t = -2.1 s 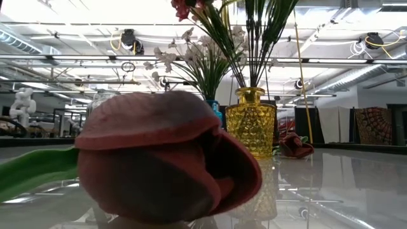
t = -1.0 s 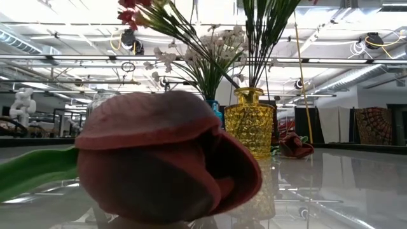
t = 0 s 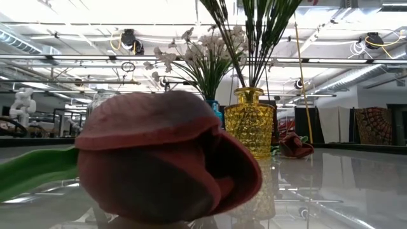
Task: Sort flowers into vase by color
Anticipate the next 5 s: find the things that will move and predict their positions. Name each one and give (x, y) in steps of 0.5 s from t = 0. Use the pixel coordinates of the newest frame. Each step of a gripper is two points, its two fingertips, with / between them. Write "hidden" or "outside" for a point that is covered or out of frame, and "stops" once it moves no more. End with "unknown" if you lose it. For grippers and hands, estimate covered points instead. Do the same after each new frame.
red flower bunch with green stems: (224, 25) (229, 25) (233, 25) (238, 26) (240, 27) (240, 28) (238, 28) (237, 28) (223, 11) (233, 3) (212, 13)

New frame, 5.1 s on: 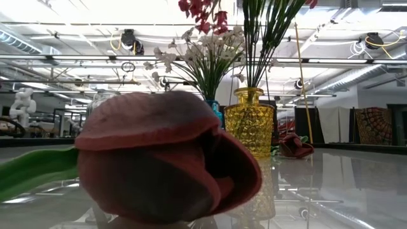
red flower bunch with green stems: (207, 15) (247, 24) (238, 26) (234, 26) (234, 25) (234, 26) (234, 27) (232, 27) stops
red flower bunch with green stems: (271, 27) (275, 27) stops

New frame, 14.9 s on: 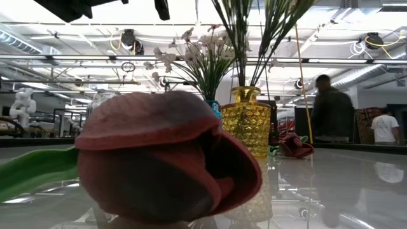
yellow glass vase: (245, 125) (250, 126) stops
robot's left gripper: outside outside outside outside outside outside outside (222, 6)/(222, 3) (222, 13)/(222, 10) (222, 19)/(223, 1) (214, 46)/(213, 13)

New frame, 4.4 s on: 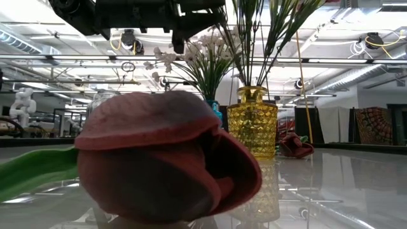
red flower bunch with green stems: (242, 29) (238, 29) (233, 29) (229, 29) stops
robot's left gripper: (222, 16)/(223, 2) (218, 42)/(217, 10) (187, 55)/(181, 23) (152, 62)/(143, 33) (152, 53)/(142, 22) (158, 45)/(147, 12) (165, 33)/outside stops
robot's right gripper: outside outside outside outside outside outside (304, 41)/(305, 46) (295, 82)/(297, 87) (278, 119)/(285, 124) (266, 145)/(276, 148) (273, 150)/(279, 152)

